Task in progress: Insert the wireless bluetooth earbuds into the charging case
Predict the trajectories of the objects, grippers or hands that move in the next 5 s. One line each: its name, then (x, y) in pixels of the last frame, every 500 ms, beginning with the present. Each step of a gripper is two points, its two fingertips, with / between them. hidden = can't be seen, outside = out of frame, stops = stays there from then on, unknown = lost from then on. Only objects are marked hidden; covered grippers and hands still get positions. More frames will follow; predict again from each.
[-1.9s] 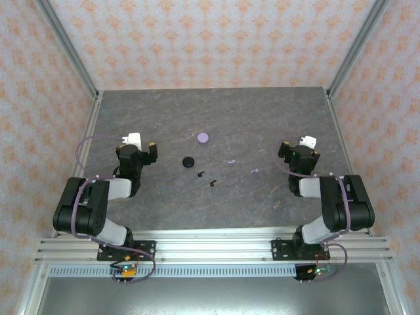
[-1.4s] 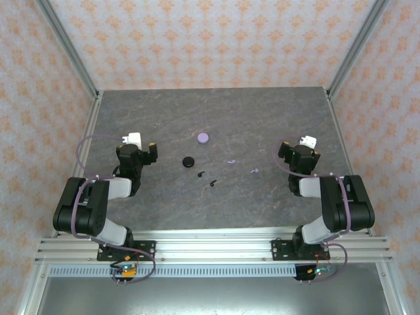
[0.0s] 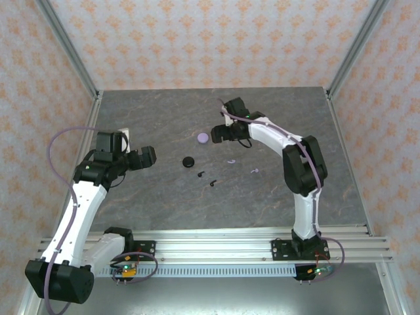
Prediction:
purple charging case: (203, 138) (203, 138) (203, 138) (204, 138) (212, 140) (218, 142) stops
robot's left gripper: (127, 159)/(151, 154) (126, 163)/(151, 160) (126, 164)/(150, 161) (125, 164)/(150, 161) (126, 164)/(150, 161) (126, 164)/(150, 161) (151, 157)/(172, 150) (191, 146)/(206, 140) (205, 148)/(218, 143) (208, 151)/(220, 145) (212, 149)/(220, 145)
robot's right gripper: (216, 138)/(234, 135) (201, 138)/(215, 133) (197, 139)/(211, 134) (199, 139)/(209, 136) (212, 139)/(220, 137) (214, 142)/(226, 142) (220, 138)/(234, 142) (227, 134)/(236, 138) (223, 136)/(230, 138) (222, 139)/(228, 141) (223, 139)/(227, 141)

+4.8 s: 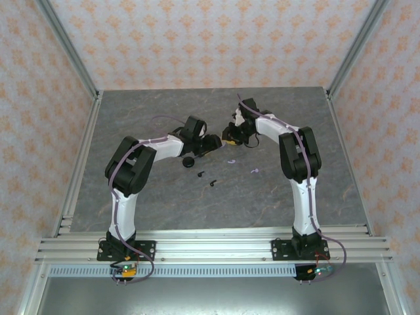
robot's left gripper: (211, 150)/(220, 145) (212, 148)/(220, 143) (214, 145)/(221, 141) (214, 142)/(220, 138) (207, 140)/(216, 134) (201, 139)/(207, 135) (205, 136)/(210, 132) (206, 136)/(212, 133) (213, 139)/(218, 137) (213, 139)/(218, 136) (216, 140)/(221, 137)

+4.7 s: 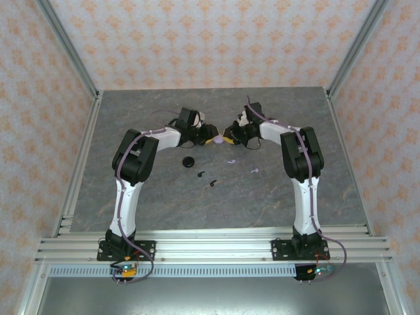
purple charging case: (218, 139) (219, 140) (216, 134) (214, 122) (218, 126) (220, 131) (220, 131) (218, 125) (217, 123) stops
robot's left gripper: (213, 139)/(219, 135) (219, 141)/(222, 139) (215, 143)/(218, 141) (213, 119)/(215, 119) (219, 127)/(221, 128) (221, 131)/(222, 133) (220, 130)/(222, 133) (213, 125)/(218, 130) (213, 120)/(218, 123) stops
robot's right gripper: (223, 137)/(225, 139) (223, 137)/(225, 139) (229, 135)/(234, 139) (242, 117)/(247, 119) (231, 129)/(235, 127) (225, 131)/(228, 129) (224, 131)/(225, 130) (223, 125)/(224, 124) (222, 121)/(223, 120) stops

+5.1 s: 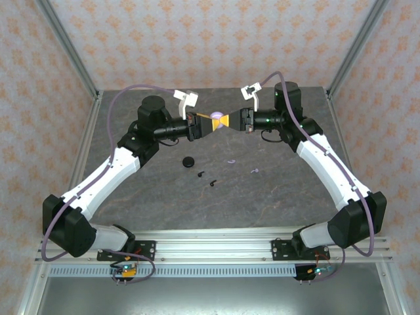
purple charging case: (217, 120) (217, 121) (219, 135) (219, 136) (220, 137) (220, 140) (216, 146) (213, 149) stops
robot's left gripper: (216, 121)/(219, 122) (216, 122)/(218, 123) (217, 134)/(218, 137) (219, 135)/(220, 139) (219, 137)/(220, 141) (219, 140)/(220, 144) (214, 149)/(216, 152) (212, 151)/(214, 153) stops
robot's right gripper: (221, 120)/(223, 120) (224, 122)/(229, 120) (227, 133)/(236, 129) (224, 139)/(234, 133) (225, 134)/(235, 129) (232, 125)/(245, 122) (253, 146)/(266, 148) (261, 170)/(263, 171) (260, 174)/(262, 174) (261, 173)/(261, 174) (258, 167)/(258, 167)

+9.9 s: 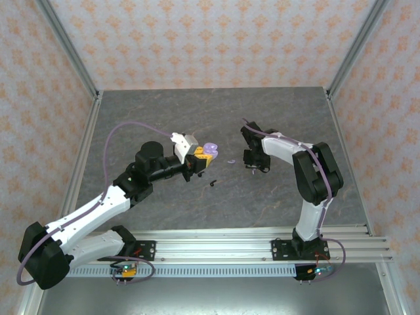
purple charging case: (210, 152) (210, 152) (209, 152) (209, 152) (209, 152) (208, 151) (209, 152) (213, 154) (215, 156) (217, 157) (222, 154)
purple earbud: (253, 171) (253, 171) (253, 171) (253, 171) (253, 171) (253, 171) (252, 169) (246, 162) (238, 152) (230, 151) (228, 149)
robot's left gripper: (208, 153)/(211, 156) (208, 153)/(210, 156) (208, 154)/(210, 156) (207, 154)/(210, 157) (207, 154)/(209, 157) (207, 154)/(209, 156) (207, 153)/(209, 156) (211, 156)/(213, 158) (214, 156)/(216, 159) (216, 159)/(218, 161) (221, 155)/(223, 157)
robot's right gripper: (251, 167)/(257, 167) (252, 167)/(255, 167) (251, 167)/(257, 167) (250, 167)/(257, 168) (251, 168)/(257, 168) (252, 168)/(257, 169) (253, 168)/(256, 169) (245, 156)/(248, 157) (238, 146)/(241, 147) (230, 145)/(233, 146) (228, 144)/(230, 144)

